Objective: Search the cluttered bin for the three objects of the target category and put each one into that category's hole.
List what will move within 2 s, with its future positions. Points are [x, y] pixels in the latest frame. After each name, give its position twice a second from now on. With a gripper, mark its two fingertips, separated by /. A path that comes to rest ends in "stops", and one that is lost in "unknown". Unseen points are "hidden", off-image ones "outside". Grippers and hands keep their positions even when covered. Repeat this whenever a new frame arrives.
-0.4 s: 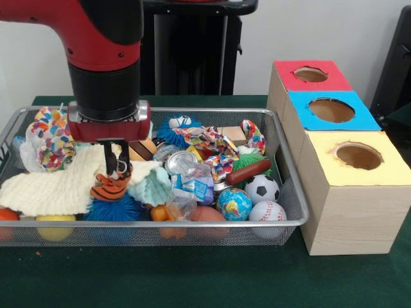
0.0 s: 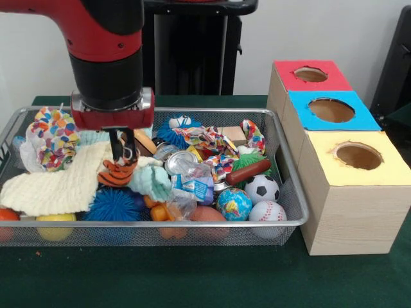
orange striped plush tiger: [118, 167] [94, 113] [81, 78] [152, 77] [262, 88]
gripper: [122, 158]/[122, 158] [94, 99]/[94, 99] [69, 61]/[69, 61] [153, 61]/[153, 61] [286, 75]/[286, 75]

